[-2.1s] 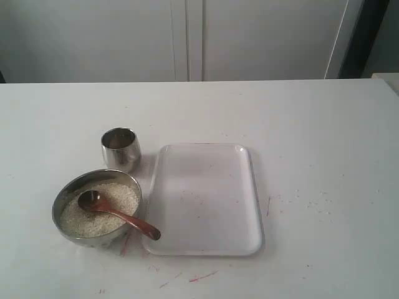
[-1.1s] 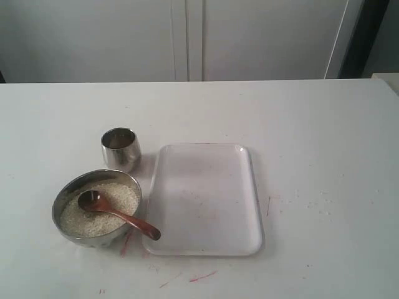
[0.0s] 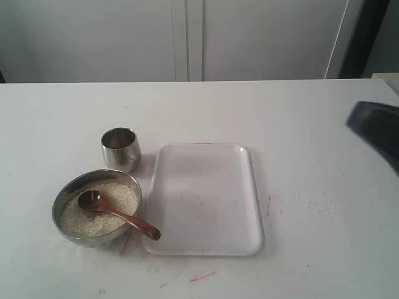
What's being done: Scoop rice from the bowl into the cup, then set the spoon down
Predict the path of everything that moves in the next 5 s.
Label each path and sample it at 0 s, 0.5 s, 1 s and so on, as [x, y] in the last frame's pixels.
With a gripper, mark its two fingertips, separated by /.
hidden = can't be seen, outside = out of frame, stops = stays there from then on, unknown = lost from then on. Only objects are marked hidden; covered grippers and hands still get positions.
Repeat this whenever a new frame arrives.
robot's right gripper: [348, 109]/[357, 109] [266, 63]/[266, 63] [220, 48]/[220, 48] [221, 74]/[221, 74] [235, 81]/[235, 81] [231, 90]/[231, 90] [138, 148]/[138, 148] [206, 127]/[206, 127] [172, 233]/[172, 233] [135, 237]/[135, 237] [136, 239]/[136, 239]

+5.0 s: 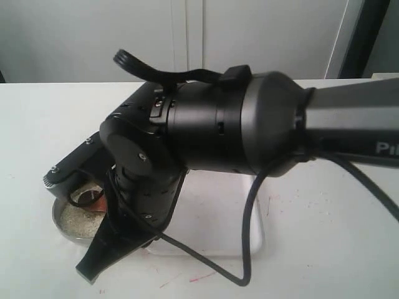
brown wooden spoon: [117, 214] [117, 214] [117, 214] [117, 214] [117, 214] [117, 214] [117, 206] [117, 193] hidden [130, 178] [142, 186]
robot's right gripper: [136, 239]/[136, 239] [124, 253]/[146, 225] [114, 258]/[146, 216] [123, 248]/[151, 214] [125, 247]/[151, 216] [129, 244]/[149, 221] [133, 237]/[142, 227] [163, 213]/[172, 200] [157, 194]/[161, 178] [156, 190]/[156, 177] [166, 199]/[166, 186]

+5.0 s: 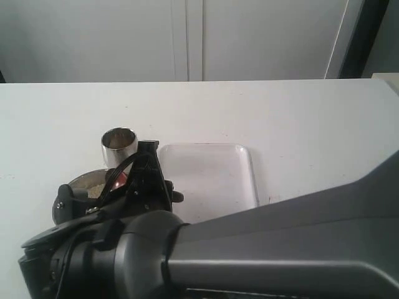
brown wooden spoon: [142, 186] [141, 193] [140, 200] [135, 209] hidden hidden hidden [125, 196] [135, 186] [148, 133] [132, 132]
robot's right gripper: [166, 199]/[166, 186] [163, 203]/[164, 190] [163, 214]/[164, 201] [156, 228]/[158, 214] [145, 239]/[151, 226] [142, 229]/[150, 217] [140, 226]/[150, 215] [148, 227]/[158, 215] [158, 213]/[168, 202] [166, 153]/[175, 145] [149, 149]/[157, 142]

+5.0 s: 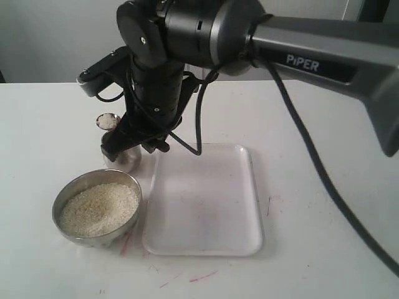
brown wooden spoon: [132, 132] [145, 134] [151, 130] [154, 129] [157, 128] [152, 128] [150, 128] hidden hidden hidden hidden
robot's right gripper: [149, 149]/[157, 142] [162, 149]/[169, 141] [169, 145]/[176, 137] [173, 141]/[179, 132] [177, 141]/[182, 131] [171, 142]/[176, 132] [171, 138]/[175, 127] [164, 138]/[166, 127] [161, 133]/[163, 122] stops

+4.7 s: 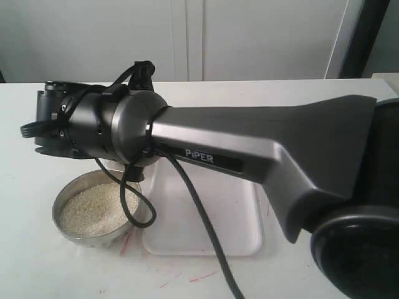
brown wooden spoon: hidden hidden [163, 82] [203, 99] [211, 119] [209, 139] hidden hidden hidden hidden hidden
robot's right gripper: [162, 130]/[163, 119] [159, 141]/[162, 130] [176, 116]/[185, 108] [218, 110]/[230, 105] [246, 176]/[262, 175] [205, 158]/[219, 162] [198, 189]/[210, 190] [201, 198]/[212, 197] [196, 208]/[207, 208] stops

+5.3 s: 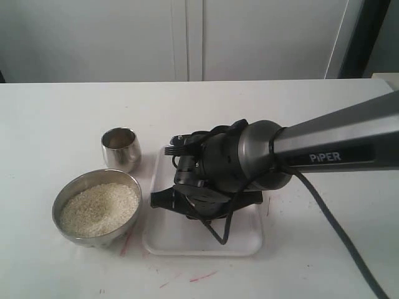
robot's right gripper: [200, 209]/[210, 209] [192, 212]/[221, 211] [186, 198]/[217, 194] [209, 182]/[246, 168] [272, 234]/[304, 199] [301, 293]/[323, 237] [285, 261]/[309, 210] [357, 80]/[396, 67] outside outside outside

